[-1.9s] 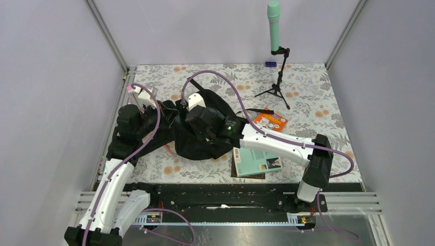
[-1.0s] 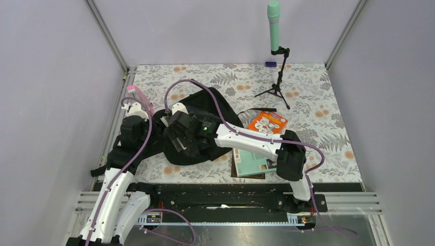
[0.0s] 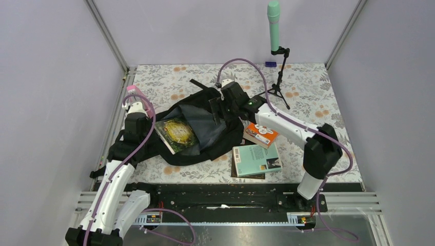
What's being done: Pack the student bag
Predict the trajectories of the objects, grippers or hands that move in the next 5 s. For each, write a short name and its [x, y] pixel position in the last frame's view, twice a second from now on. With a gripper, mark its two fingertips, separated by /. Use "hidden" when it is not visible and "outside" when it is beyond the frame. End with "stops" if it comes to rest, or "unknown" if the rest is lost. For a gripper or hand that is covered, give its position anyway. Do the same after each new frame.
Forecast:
black backpack: [197, 128] [198, 128] [200, 124] [203, 120] [203, 123] stops
yellow and green book: [177, 134] [179, 134] [183, 132] [189, 131] stops
robot's left gripper: [154, 131]/[154, 130] [154, 130]/[154, 130] [153, 111]/[154, 110] [163, 119]/[164, 119] [165, 124]/[165, 124] [166, 124]/[166, 124] [167, 123]/[168, 123] [167, 123]/[167, 123] [165, 123]/[165, 123] stops
robot's right gripper: [214, 119]/[231, 113] [221, 119]/[221, 119] [239, 84]/[239, 84] [239, 105]/[239, 105] [231, 115]/[247, 107] [240, 116]/[257, 111] [237, 120]/[254, 116] [267, 125]/[286, 128] [277, 130]/[290, 142] [275, 129]/[281, 142] [272, 126]/[275, 134]

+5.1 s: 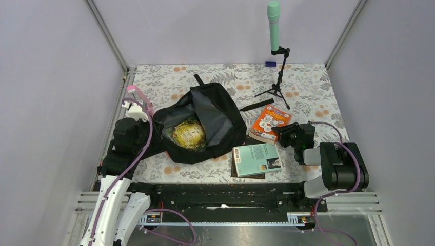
orange book: [270, 124] [277, 122] [279, 116] [259, 118] [229, 124] [210, 124] [196, 122] [203, 123] [198, 117] [198, 121] hidden
robot's right gripper: [273, 128]/[274, 133] [277, 125]/[278, 129] [285, 117]/[289, 119] [264, 123]/[267, 123] [237, 128]/[239, 126] [210, 129]/[214, 126] [196, 125]/[201, 122] [207, 118]/[212, 116] [192, 123]/[197, 121] [190, 129]/[194, 127] [201, 126]/[205, 124]

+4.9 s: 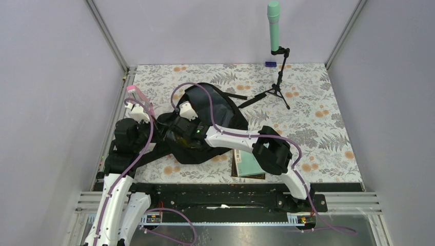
mint green book: [258, 160] [258, 160] [258, 160] [258, 160] [258, 160] [258, 160] [256, 159] [250, 159] [245, 160] [250, 152] [259, 141]
robot's right gripper: [199, 128]/[203, 125] [202, 126]/[211, 121] [199, 125]/[213, 116] [212, 128]/[229, 117] [251, 136]/[271, 132] [273, 151]/[290, 158] [265, 152]/[277, 162] [261, 152]/[272, 161] [263, 158]/[265, 160] [264, 154]/[265, 155] [274, 141]/[275, 142]

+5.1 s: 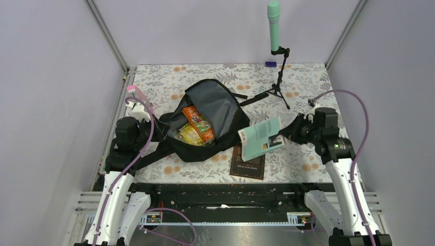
mint green book: [261, 138] [266, 142] [262, 143] [259, 143] [257, 145] [257, 145] [258, 141] [247, 125] [213, 114] [201, 117] [204, 120]
robot's right gripper: [281, 132]/[282, 132] [281, 132]/[282, 132] [271, 131]/[273, 130] [265, 135]/[268, 134] [260, 146]/[266, 143] [258, 149]/[266, 145] [260, 145]/[264, 143] [261, 127]/[266, 125] [214, 117]/[218, 114] [199, 119]/[203, 116] [200, 125]/[204, 121]

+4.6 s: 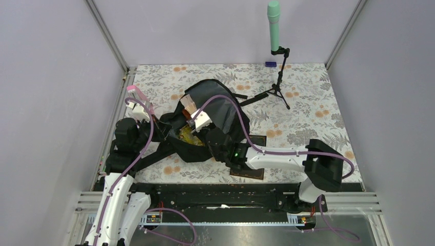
orange book: [198, 126] [202, 124] [206, 121] [207, 122] [206, 123] [205, 124] [204, 126] stops
mint green book: [200, 118] [206, 120] [211, 122] [214, 120] [208, 121] [206, 123] [206, 125] stops
robot's right gripper: [197, 120]/[201, 117] [203, 127]/[206, 124] [216, 125]/[220, 122] [220, 120]/[225, 118] [213, 123]/[217, 121] [201, 132]/[212, 125] [195, 129]/[213, 117] [225, 120]/[246, 115] [216, 127]/[234, 121] [206, 127]/[221, 119] [210, 113]/[212, 112]

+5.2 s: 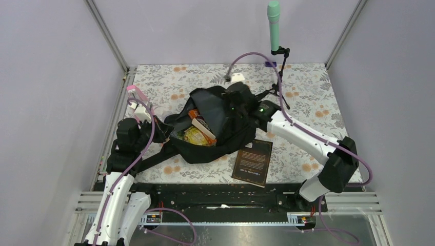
dark brown book: [253, 162] [253, 162] [253, 162] [253, 162] [253, 162] [253, 162] [252, 162] [252, 160] [267, 145] [266, 138] [251, 140]
robot's left gripper: [174, 126]/[174, 126] [174, 126]/[174, 126] [174, 126]/[174, 126] [174, 126]/[174, 126] [174, 126]/[174, 126] [174, 126]/[174, 126] [174, 126]/[174, 126] [172, 126]/[174, 126] [162, 123]/[177, 122] [185, 121]/[197, 128] [215, 131]/[222, 138]
robot's right gripper: [225, 108]/[225, 108] [231, 117]/[244, 117] [261, 121]/[280, 123] [268, 141]/[284, 145] [263, 140]/[273, 143] [263, 141]/[269, 143] [263, 144]/[268, 145] [268, 143]/[268, 143] [283, 134]/[283, 134] [275, 120]/[275, 120] [265, 121]/[265, 121]

